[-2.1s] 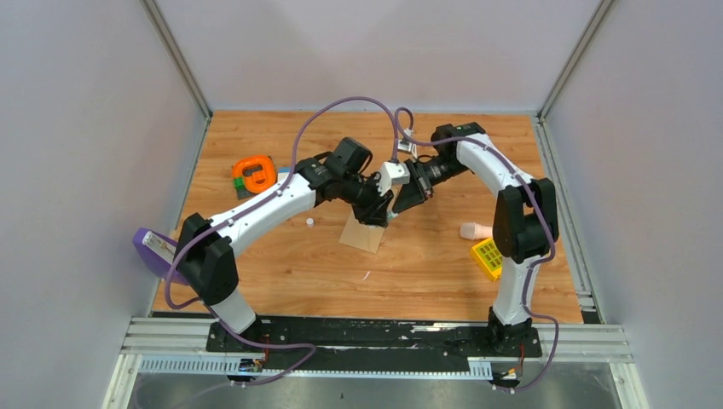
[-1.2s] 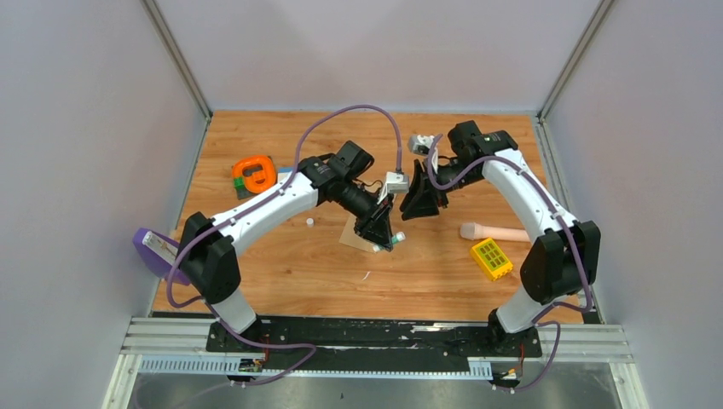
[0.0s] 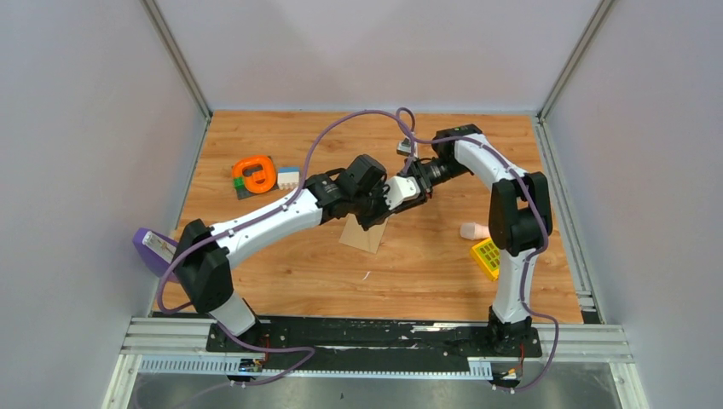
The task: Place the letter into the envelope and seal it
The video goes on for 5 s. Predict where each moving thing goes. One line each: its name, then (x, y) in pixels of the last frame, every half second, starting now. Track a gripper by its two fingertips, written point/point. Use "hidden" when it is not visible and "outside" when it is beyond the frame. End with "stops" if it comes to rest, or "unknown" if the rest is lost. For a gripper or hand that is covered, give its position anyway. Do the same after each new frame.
green and white glue stick: hidden hidden hidden (390, 223) (391, 231) (393, 241) (386, 235) (383, 229) stops
robot's left gripper: (380, 216)/(383, 222) (380, 216)/(383, 222) (381, 217)/(383, 223) (385, 221)/(387, 227) (395, 234)/(396, 239) (398, 243)/(397, 248) (389, 234)/(389, 239) stops
robot's right gripper: (393, 207)/(394, 210) (393, 210)/(394, 212) (391, 212)/(392, 214) (395, 215)/(395, 216) (405, 226)/(404, 224) (411, 225)/(409, 215) (427, 215)/(436, 178) (404, 230)/(405, 200) (393, 226)/(393, 209) (388, 233)/(384, 214) (385, 232)/(383, 223)

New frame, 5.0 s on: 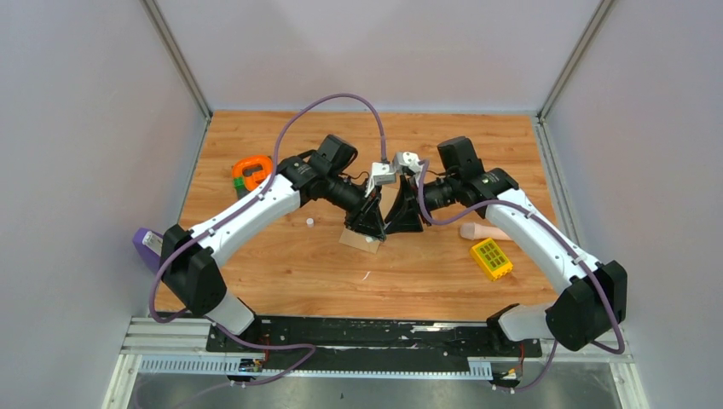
green and white glue stick: (380, 232) (381, 232) (381, 233) (381, 235) (385, 237) (394, 233) (409, 221) (409, 221) (408, 222) (407, 223) (405, 208)
robot's left gripper: (386, 234)/(386, 239) (386, 235)/(386, 239) (386, 235)/(386, 240) (385, 237)/(385, 241) (380, 219)/(382, 243) (337, 183)/(352, 208) (297, 210)/(313, 232) (303, 216)/(314, 231) (307, 219)/(314, 228) (310, 220)/(313, 224) (347, 159)/(350, 164)
robot's right gripper: (385, 231)/(383, 223) (386, 235)/(383, 221) (387, 236)/(384, 220) (385, 235)/(384, 230) (389, 241)/(387, 235) (400, 232)/(400, 226) (414, 218)/(415, 213) (414, 221)/(415, 215) (414, 222)/(415, 216) (413, 222)/(414, 217) (411, 203)/(412, 198)

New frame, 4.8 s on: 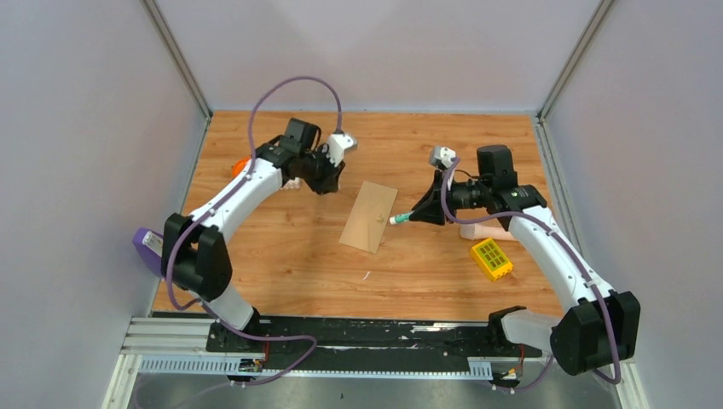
green and white glue stick: (403, 217) (410, 191) (416, 167) (412, 166) (409, 165) (406, 166) stops
robot's left gripper: (333, 185)/(337, 190) (369, 155)/(371, 159) (376, 162)/(376, 164) (383, 163)/(383, 166) (387, 163)/(386, 165) stops
robot's right gripper: (410, 216)/(411, 211) (420, 173)/(421, 169) (426, 164)/(426, 162) (424, 162)/(423, 160) (419, 164)/(418, 162) (417, 164)/(417, 162) (417, 164)/(416, 162) (416, 164)/(416, 162) (416, 165)/(415, 162) stops

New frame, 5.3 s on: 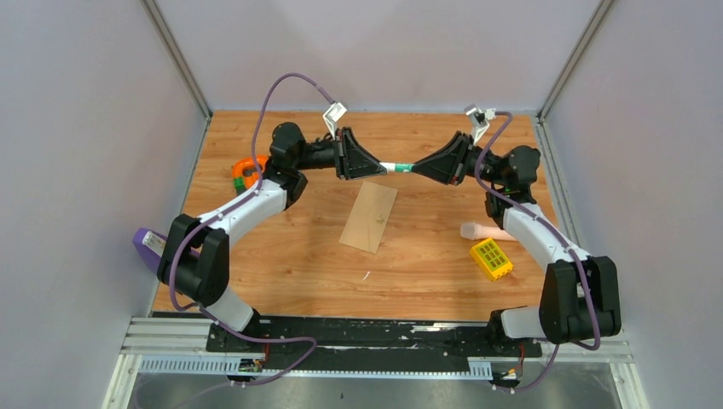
green and white glue stick: (402, 167) (395, 171) (388, 177) (386, 187) (386, 204) (401, 211) (417, 217) (421, 224) (409, 229) (398, 234) (394, 235)
small white glue cap: (384, 167) (382, 174) (381, 184) (383, 197) (384, 212) (400, 219) (417, 226) (423, 233) (413, 238) (403, 243) (399, 244)
robot's left gripper: (388, 169)/(388, 171) (387, 175)/(387, 177) (385, 187)/(384, 189) (389, 197)/(388, 199) (388, 178)/(387, 190) (362, 159)/(375, 177) (326, 167)/(347, 185) (321, 165)/(343, 184) (321, 165)/(342, 184) (320, 165)/(341, 184) (292, 152)/(318, 172)
robot's right gripper: (411, 166)/(411, 164) (404, 167)/(404, 164) (392, 166)/(392, 163) (382, 168)/(383, 165) (383, 180)/(383, 177) (413, 176)/(415, 174) (417, 202)/(420, 202) (420, 210)/(424, 210) (418, 208)/(427, 209) (411, 205)/(419, 197) (418, 213)/(434, 187)

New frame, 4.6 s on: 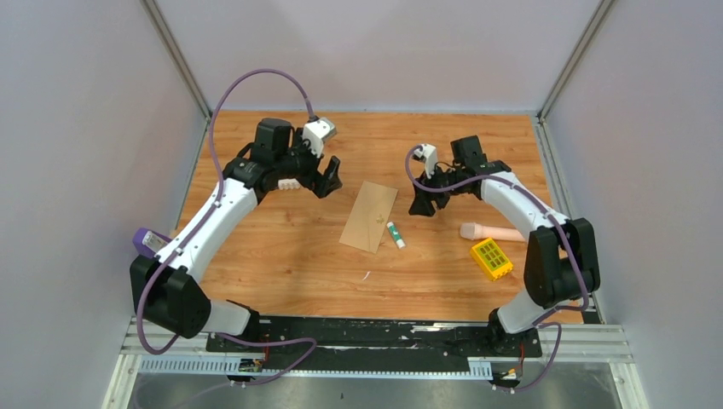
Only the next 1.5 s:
robot's left gripper: (319, 164)/(340, 183) (277, 147)/(305, 166) (202, 151)/(244, 164) unknown
robot's right gripper: (410, 211)/(418, 201) (423, 202)/(443, 174) (485, 165)/(532, 147) unknown

